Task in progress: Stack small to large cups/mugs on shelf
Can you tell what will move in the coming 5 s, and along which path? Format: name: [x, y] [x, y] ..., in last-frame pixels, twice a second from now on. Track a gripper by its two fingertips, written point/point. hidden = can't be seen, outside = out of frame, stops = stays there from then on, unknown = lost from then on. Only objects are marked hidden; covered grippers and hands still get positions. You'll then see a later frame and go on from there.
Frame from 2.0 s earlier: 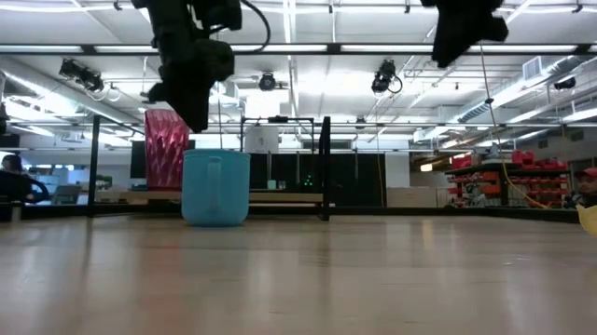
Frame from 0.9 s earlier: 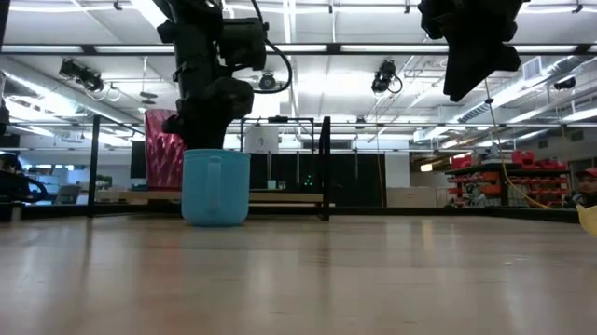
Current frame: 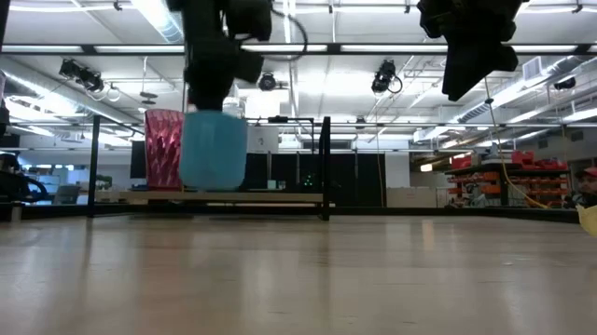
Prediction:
blue plastic mug: [213, 151] [223, 108] [231, 130] [236, 146] [231, 164] stops
robot's left gripper: [215, 134]/[215, 134] [226, 92]/[226, 92] [237, 117]/[237, 117] [239, 136]/[239, 135] [235, 150]/[235, 150] [231, 152]/[231, 152] [234, 152]/[234, 152] [235, 152]/[235, 152] [237, 152]/[237, 152] [236, 157]/[236, 157] [230, 157]/[230, 156]
robot's right gripper: [448, 95]/[454, 101] [442, 92]/[448, 98] [429, 94]/[435, 100] [429, 94]/[434, 100] [426, 95]/[432, 101] [420, 95]/[426, 101] stops

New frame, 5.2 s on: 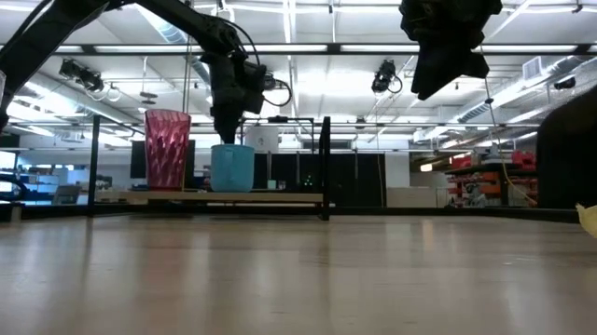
robot's left gripper: [231, 150]/[231, 147] [219, 103]/[222, 99] [203, 32]/[205, 28] [180, 13]/[181, 9] [180, 10]/[181, 8] [182, 10]/[183, 8] [186, 8]/[187, 7] [186, 8]/[187, 7] [186, 7]/[187, 6] [210, 64]/[210, 63] [70, 28]/[70, 27]
robot's right gripper: [415, 94]/[422, 100] [361, 67]/[366, 76] [281, 96]/[283, 97] [252, 133]/[252, 133] [243, 145]/[243, 145] [244, 147]/[244, 147] [242, 149]/[242, 149] [237, 145]/[237, 145] [240, 147]/[240, 147] [297, 91]/[297, 91] [403, 22]/[403, 23]

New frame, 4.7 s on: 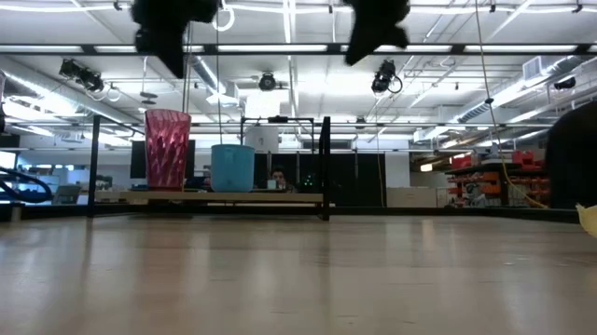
large clear footed mug: hidden hidden hidden hidden [2, 144] [5, 163] [33, 172] [55, 173] [71, 174] [78, 173] [111, 168]
robot's left gripper: [181, 77]/[182, 76] outside outside outside outside outside [86, 107]/[82, 95] [162, 123]/[164, 115] [111, 106]/[109, 100] [84, 122]/[79, 112] [119, 141]/[118, 132]
robot's right gripper: [349, 65]/[349, 65] [428, 4]/[428, 6] outside/[501, 6] [510, 36]/[517, 50] [506, 35]/[511, 50] [499, 32]/[504, 47] [496, 30]/[500, 45] [486, 31]/[491, 45] [482, 25]/[487, 40] [478, 25]/[483, 41] [473, 23]/[478, 39]

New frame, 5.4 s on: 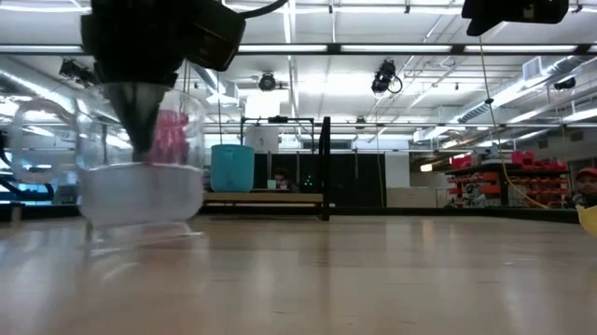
large clear footed mug: [136, 165] [212, 177] [260, 178] [273, 180] [286, 184] [287, 189] stops
robot's left gripper: [141, 150]/[141, 150] [199, 161]/[199, 161] [233, 164]/[233, 164] [248, 161]/[251, 159] [260, 158]/[266, 155] [259, 161]/[270, 156] [234, 141]/[244, 136] [155, 133]/[161, 131] [194, 160]/[200, 156] [263, 123]/[269, 117] [253, 129]/[259, 125]
robot's right gripper: [471, 21]/[476, 37] [461, 24]/[465, 38] [372, 84]/[381, 95] [366, 85]/[375, 96] [368, 87]/[379, 99] [373, 89]/[385, 103] [374, 86]/[387, 101] [389, 91]/[402, 106] [413, 114]/[426, 127] [400, 146]/[414, 159] [400, 148]/[414, 161]

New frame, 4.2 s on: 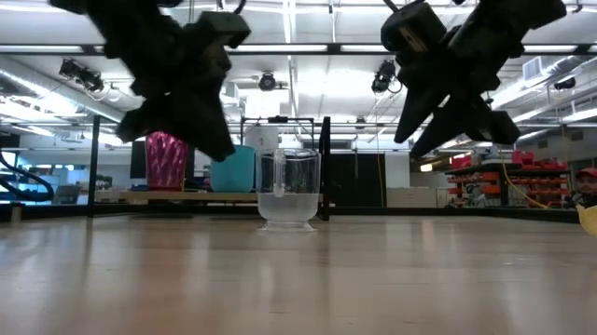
blue plastic mug: [232, 167] [232, 167] [232, 167] [232, 167] [232, 167] [232, 167] [232, 167] [234, 167] [242, 168] [259, 168] [264, 168]
wooden shelf with black metal frame: [211, 184] [211, 184] [211, 184] [211, 184] [211, 184] [211, 184] [211, 184] [212, 184] [222, 184] [242, 184] [248, 184]
pink textured tumbler: [166, 150] [166, 150] [166, 150] [166, 150] [166, 150] [166, 150] [166, 150] [167, 150] [175, 150] [192, 150] [197, 150]
robot's left gripper: [223, 159]/[231, 153] [251, 120]/[256, 117] [252, 149]/[257, 145] [267, 150]/[272, 146] [251, 109]/[255, 105] [244, 100]/[248, 96] stops
robot's right gripper: [401, 144]/[415, 158] [402, 147]/[416, 160] [399, 148]/[413, 161] [387, 148]/[400, 159] [358, 103]/[367, 114] [336, 113]/[341, 124] [322, 117]/[326, 127] [313, 124]/[316, 132] [318, 130]/[319, 132] [338, 133]/[338, 134] [342, 134]/[344, 136]

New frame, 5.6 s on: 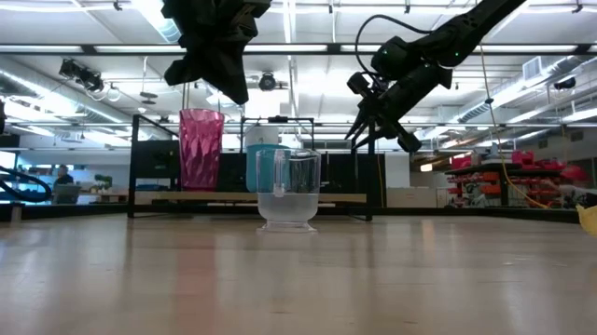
blue plastic mug: [268, 168] [268, 168] [269, 168] [290, 167] [304, 166] [309, 167] stops
wooden shelf with black metal frame: [252, 184] [252, 184] [254, 184] [277, 184] [292, 183] [297, 183] stops
pink textured tumbler: [201, 150] [201, 150] [202, 149] [221, 148] [234, 147] [239, 148] stops
robot's left gripper: [242, 103]/[245, 101] [242, 103]/[245, 101] [243, 103]/[245, 101] [243, 102]/[245, 100] [242, 103]/[245, 100] [242, 102]/[245, 100] [242, 102]/[245, 100] [218, 114]/[220, 112] [149, 159]/[152, 158] [162, 175]/[164, 173] [140, 177]/[142, 175]
robot's right gripper: [345, 139]/[353, 148] [348, 127]/[356, 136] [362, 126]/[368, 133] [371, 122]/[372, 124] [391, 121]/[393, 123] [394, 124]/[399, 128] [393, 114]/[406, 124] [421, 79]/[435, 91] [389, 68]/[403, 87] [335, 112]/[350, 123] [319, 140]/[332, 147]

